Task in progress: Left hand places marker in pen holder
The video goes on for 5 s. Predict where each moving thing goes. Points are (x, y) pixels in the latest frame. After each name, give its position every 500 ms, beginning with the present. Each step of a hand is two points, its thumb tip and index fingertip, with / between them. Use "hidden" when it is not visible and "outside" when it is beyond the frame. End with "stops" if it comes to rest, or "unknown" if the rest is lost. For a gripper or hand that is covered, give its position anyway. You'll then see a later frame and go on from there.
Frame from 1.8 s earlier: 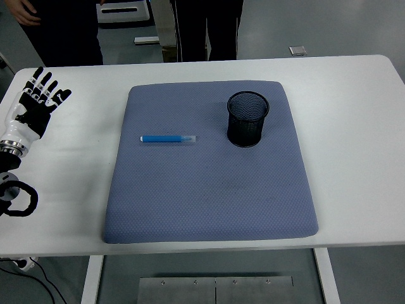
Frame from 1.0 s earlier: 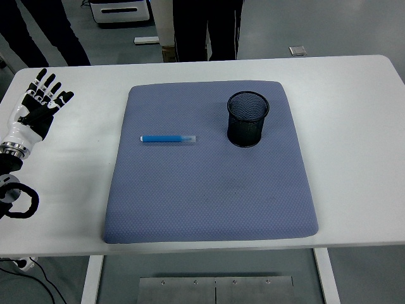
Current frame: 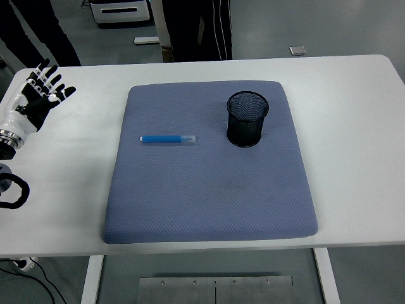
black and white robot hand: (75, 89)/(64, 85) (138, 94)/(128, 72) (184, 122)/(191, 78) (183, 163)/(210, 119) (172, 155)/(196, 113) (166, 157)/(196, 118) (164, 157)/(194, 125) (166, 154)/(190, 132) (169, 150)/(187, 136) (171, 147)/(186, 138) (172, 146)/(184, 140)

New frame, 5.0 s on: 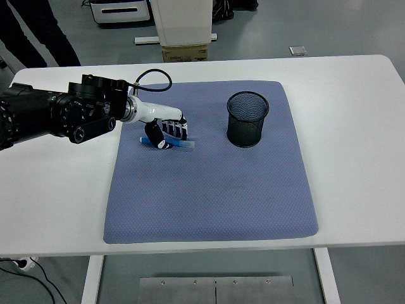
blue marker: (167, 143) (170, 139) (173, 132) (175, 125) (178, 119) (182, 115) (192, 96) (216, 83) (249, 83) (263, 90) (265, 87)
black and white robot hand: (172, 146)/(184, 140) (172, 144)/(183, 140) (174, 138)/(184, 135) (176, 130)/(187, 128) (180, 124)/(190, 122) (185, 120)/(194, 117) (195, 101)/(205, 97) (218, 88)/(228, 82) (251, 89)/(262, 81) (266, 96)/(277, 87) (267, 93)/(277, 82)

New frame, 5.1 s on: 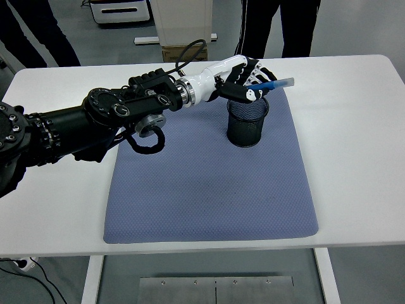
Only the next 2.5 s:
blue marker: (265, 86) (255, 110) (251, 115) stops
black and white robot hand: (267, 92)/(277, 80) (271, 95)/(273, 89) (234, 69)/(224, 54) (177, 58)/(160, 45) (106, 75)/(89, 72) (75, 90)/(58, 90)

